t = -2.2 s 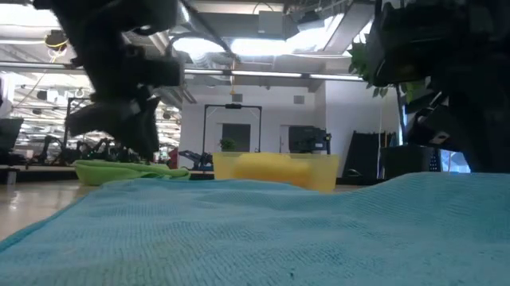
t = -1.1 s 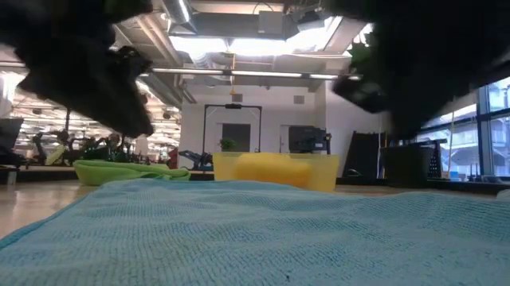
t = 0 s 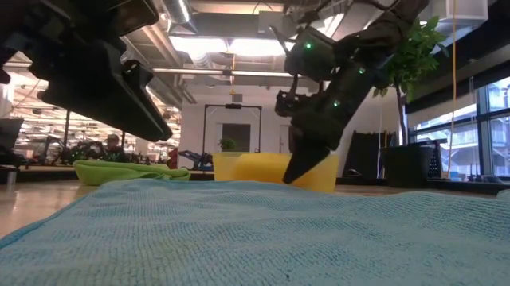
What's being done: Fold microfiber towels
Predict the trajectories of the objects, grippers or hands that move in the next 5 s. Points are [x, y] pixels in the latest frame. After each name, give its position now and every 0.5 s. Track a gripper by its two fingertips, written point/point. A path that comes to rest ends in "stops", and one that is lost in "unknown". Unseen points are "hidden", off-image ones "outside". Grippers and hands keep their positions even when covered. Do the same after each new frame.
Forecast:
blue microfiber towel: [269, 222] [269, 221] [275, 218] [281, 215] [285, 213] [285, 213] [285, 213] [287, 213] [290, 213] [294, 212] [298, 211]
robot's left gripper: [168, 136]/[159, 138] [169, 134]/[160, 135] [161, 134]/[149, 135] [111, 117]/[71, 114] [106, 52]/[31, 35] [129, 100]/[11, 92] [118, 197]/outside [146, 187]/[70, 236] [148, 189]/[107, 218] [127, 190]/[106, 203] [110, 214]/[110, 214]
robot's right gripper: [286, 182]/[287, 181] [294, 197]/[296, 196] [327, 202]/[330, 201] [347, 171]/[349, 170] [345, 111]/[346, 112] [360, 92]/[359, 94] [359, 91]/[358, 93] [359, 90]/[358, 93] [363, 88]/[362, 90] [473, 41]/[445, 57] outside

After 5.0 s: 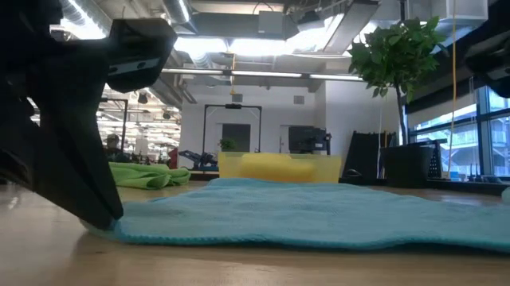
blue microfiber towel: [298, 211] [297, 211] [295, 211] [288, 195] [280, 175] [273, 155] [284, 180] [278, 199] [274, 204] [272, 206] [271, 207]
robot's left gripper: [110, 214]/[110, 214] [108, 217]/[108, 217] [106, 217]/[106, 217] [81, 220]/[81, 220] outside outside [135, 86]/[135, 86] [168, 148]/[168, 148] [183, 163]/[183, 163] [191, 147]/[188, 153] [171, 113]/[164, 116]
robot's right gripper: outside outside outside outside outside outside [457, 86]/[457, 86] [412, 166]/[412, 166] [403, 199]/[403, 199] [394, 187]/[396, 181] [391, 158]/[392, 151]

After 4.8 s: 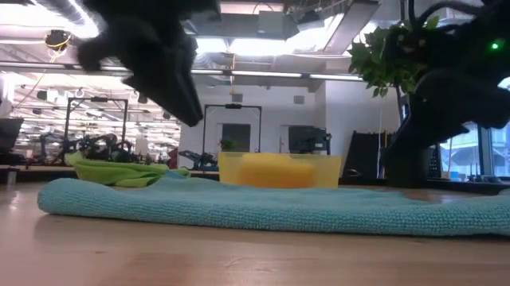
blue microfiber towel: [271, 207] [271, 207] [271, 207] [279, 207] [291, 207] [293, 205] [296, 203] [315, 210] [331, 215] stops
robot's left gripper: [198, 119]/[193, 124] [132, 132]/[121, 136] [172, 171]/[171, 172] [183, 182]/[183, 182] [193, 178]/[193, 178] [177, 188]/[177, 188] [201, 190]/[201, 190] [237, 172]/[237, 173] [251, 135]/[251, 135] [180, 162]/[179, 162] [185, 187]/[185, 187]
robot's right gripper: [391, 157]/[393, 150] [376, 166]/[376, 165] [375, 178]/[375, 178] [397, 202]/[397, 202] [427, 211]/[427, 211] [424, 210]/[424, 210] [435, 214]/[435, 214] [482, 220]/[481, 221] [446, 147]/[446, 147] [326, 147]/[326, 148] [287, 177]/[287, 177]

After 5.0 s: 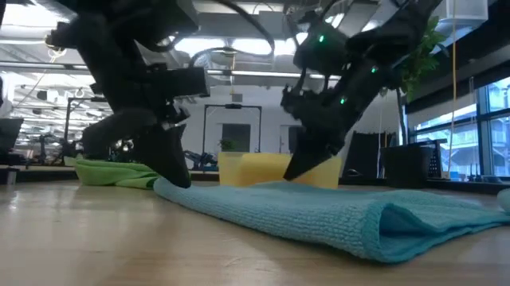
blue microfiber towel: [335, 214] [292, 207] [199, 203] stops
robot's left gripper: [185, 187]/[185, 187] [187, 192]/[187, 193] [195, 183]/[194, 184] [184, 121]/[181, 122] [106, 84]/[98, 85] [91, 141]/[47, 151] [102, 173]/[64, 197] [104, 177]/[69, 205] [99, 181]/[64, 208] [96, 182]/[60, 209] [93, 185]/[62, 207]
robot's right gripper: [287, 177]/[287, 177] [293, 192]/[294, 192] [319, 195]/[319, 195] [330, 128]/[330, 128] [342, 80]/[342, 81] [339, 100]/[339, 101] [335, 101]/[335, 102] [335, 100]/[334, 101] [335, 100]/[334, 101] [341, 101]/[340, 102] [354, 95]/[352, 96]

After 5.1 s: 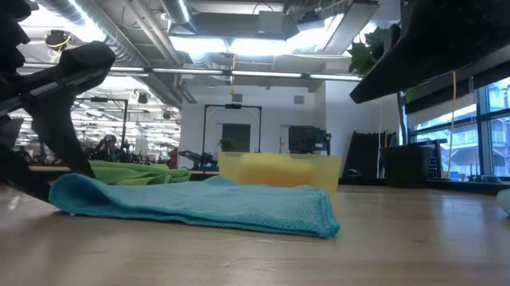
blue microfiber towel: [202, 205] [212, 203] [224, 199] [228, 184] [241, 172] [249, 173] [249, 174] [242, 174] [232, 173] [211, 163] [220, 176]
robot's left gripper: [91, 186]/[68, 203] [94, 188]/[94, 188] [122, 177]/[122, 177] [160, 115]/[160, 115] [197, 118]/[197, 118] [212, 132]/[212, 132] [212, 132]/[212, 132] [211, 132]/[211, 132] [155, 125]/[155, 125] [47, 104]/[46, 104] [113, 145]/[113, 145]
robot's right gripper: [355, 94]/[354, 95] [353, 140]/[346, 138] [406, 194]/[353, 155] [393, 231]/[349, 180] [367, 208]/[332, 164] [363, 215]/[327, 168] [346, 219]/[316, 175] [327, 191]/[319, 178] [325, 176]/[325, 176] [320, 88]/[320, 88] [333, 173]/[333, 173]

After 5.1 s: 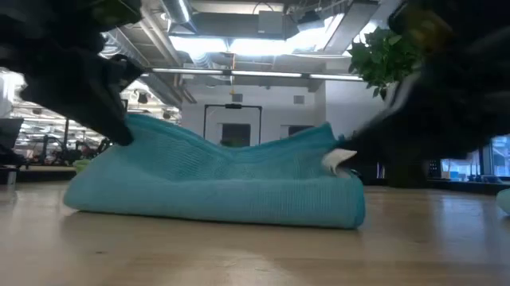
blue microfiber towel: [223, 180] [223, 182] [229, 181] [237, 184] [239, 187] [239, 188] [239, 188] [239, 188] stops
robot's left gripper: [126, 142]/[126, 142] [167, 147]/[167, 147] [181, 158]/[181, 158] [188, 157]/[187, 158] [197, 140]/[196, 140] [198, 52]/[195, 46] [186, 132]/[184, 130] [202, 174]/[200, 174] [200, 191]/[198, 192] [206, 167]/[203, 165] [217, 124]/[215, 120]
robot's right gripper: [331, 156]/[331, 156] [307, 161]/[307, 161] [320, 177]/[320, 177] [319, 176]/[320, 176] [323, 165]/[330, 164] [294, 90]/[299, 95] [259, 151]/[260, 152] [306, 148]/[306, 148] [306, 180]/[306, 180] [299, 129]/[299, 129] [299, 193]/[299, 193]

